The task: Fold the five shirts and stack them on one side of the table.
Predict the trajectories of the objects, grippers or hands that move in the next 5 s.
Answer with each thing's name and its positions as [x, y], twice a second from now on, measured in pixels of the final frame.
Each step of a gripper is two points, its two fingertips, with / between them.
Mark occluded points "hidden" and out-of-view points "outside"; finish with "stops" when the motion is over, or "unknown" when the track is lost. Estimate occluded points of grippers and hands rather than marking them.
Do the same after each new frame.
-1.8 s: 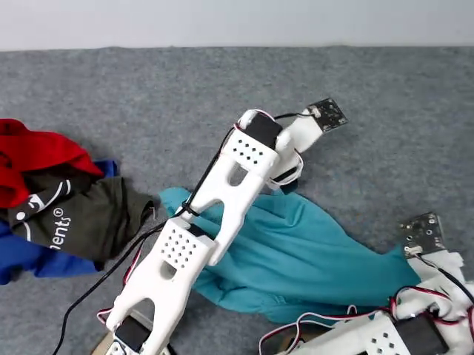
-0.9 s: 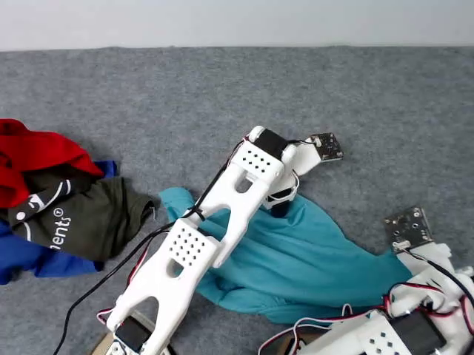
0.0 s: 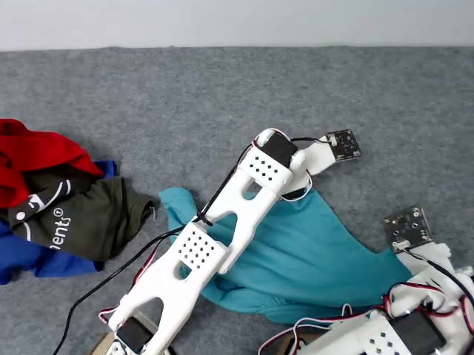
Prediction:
teal shirt: [287, 257] [288, 256] [289, 256] [293, 251] [299, 219] [306, 167] [301, 111] [300, 134] [300, 177] [313, 198] [302, 196]
left gripper: [280, 197]/[274, 192] [293, 198]/[287, 193] [299, 198]/[293, 193] [300, 179]/[294, 174] [266, 100]/[259, 95] [189, 24]/[180, 20] [139, 5]/[130, 1] [114, 52]/[104, 44] [93, 113]/[83, 99] [135, 129]/[131, 121] [164, 125]/[160, 117]
right gripper: [411, 279]/[418, 277] [410, 279]/[418, 277] [410, 279]/[418, 277] [422, 273]/[430, 270] [459, 236]/[465, 231] outside outside outside outside outside [446, 73]/[453, 67]

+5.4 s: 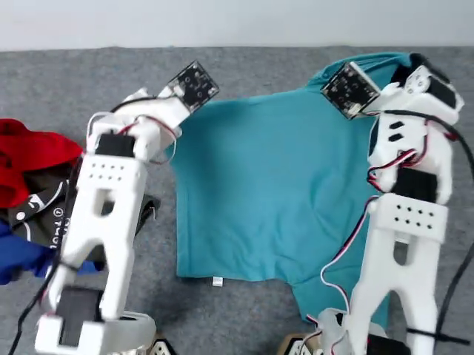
teal shirt: [296, 185] [290, 177] [292, 207] [298, 228] [304, 234] [304, 236] [300, 237] [298, 237] stops
left gripper: [167, 117]/[161, 111] [170, 107]/[164, 102] [181, 149]/[175, 143] [183, 205]/[176, 201] [193, 256]/[187, 252] [187, 260]/[181, 257] [186, 266]/[179, 263] [186, 262]/[177, 248] [174, 256]/[167, 241] [178, 249]/[168, 234] [186, 241]/[172, 227]
right gripper: [406, 64]/[413, 55] [407, 50]/[414, 41] [393, 108]/[399, 101] [401, 183]/[407, 176] [406, 233]/[413, 226] [390, 263]/[398, 257] [385, 266]/[393, 260] [390, 264]/[427, 241] [391, 263]/[422, 246] [391, 263]/[415, 251] [391, 263]/[411, 254]

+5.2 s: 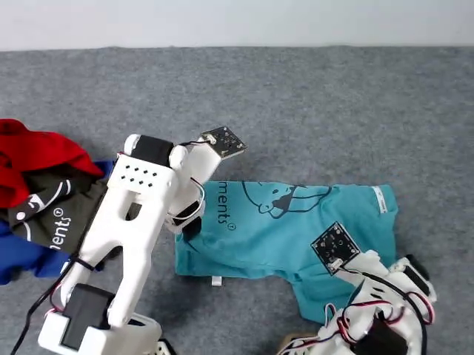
left gripper: [189, 238]/[173, 224] [187, 232]/[173, 219] [185, 226]/[172, 215] [187, 208]/[174, 199] [191, 190]/[178, 184] [193, 179]/[183, 174] [190, 172]/[180, 167] [187, 164]/[178, 160] [241, 182]/[230, 175] [305, 240]/[297, 229] [343, 284]/[338, 270]
right gripper: [391, 263]/[409, 255] [390, 264]/[407, 257] [389, 265]/[406, 259] [375, 236]/[390, 232] [356, 209]/[368, 206] [347, 198]/[359, 196] [361, 195]/[372, 194] [374, 191]/[384, 193] [401, 189]/[413, 189] [394, 189]/[407, 184] [384, 189]/[397, 181]

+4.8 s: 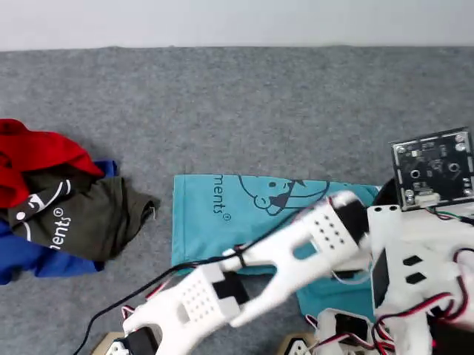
left gripper: [343, 280]/[337, 266] [344, 291]/[338, 275] [346, 303]/[340, 284] [347, 296]/[343, 286] [344, 281]/[341, 274] [342, 276]/[338, 269] [342, 277]/[338, 270] [333, 257]/[329, 251] [328, 247]/[322, 237] [321, 239]/[312, 227] [322, 245]/[313, 232]
right gripper: [384, 189]/[398, 181] [384, 189]/[397, 181] [383, 189]/[396, 180] [382, 187]/[396, 179] [382, 187]/[396, 179] [382, 187]/[396, 179] [382, 187]/[396, 179] [382, 187]/[396, 179] [379, 197]/[392, 188] [375, 204]/[389, 196] [375, 206]/[388, 197]

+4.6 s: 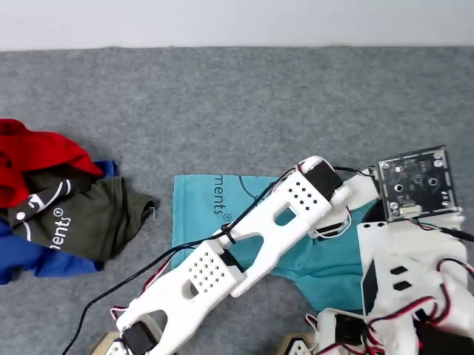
teal shirt: [291, 233] [291, 233] [291, 233] [291, 233] [291, 233] [291, 233] [291, 233] [289, 231] [284, 227] stops
left gripper: [318, 237]/[310, 225] [323, 247]/[313, 234] [298, 246]/[290, 231] [324, 282]/[318, 267] [345, 312]/[341, 295] [345, 312]/[342, 297] [346, 307]/[344, 299] [344, 291]/[341, 285] [333, 252]/[328, 246] [318, 239]/[313, 233] [307, 236]/[302, 228]

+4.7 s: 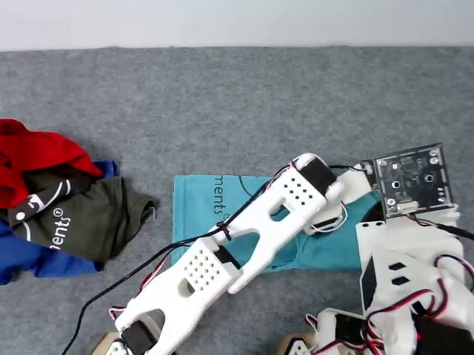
left gripper: [312, 233]/[307, 227] [304, 239]/[299, 229] [297, 244]/[290, 232] [282, 240]/[272, 226] [234, 195]/[220, 185] [208, 185]/[191, 179] [196, 200]/[178, 196] [185, 215]/[166, 213] [187, 227]/[163, 225] [193, 234]/[166, 231] [191, 235]/[171, 231]
right gripper: [374, 206]/[387, 197] [374, 206]/[387, 197] [374, 206]/[387, 197] [376, 207]/[389, 200] [385, 216]/[397, 211] [386, 228]/[398, 224] [381, 242]/[394, 238] [377, 256]/[390, 252] [376, 261]/[389, 257] stops

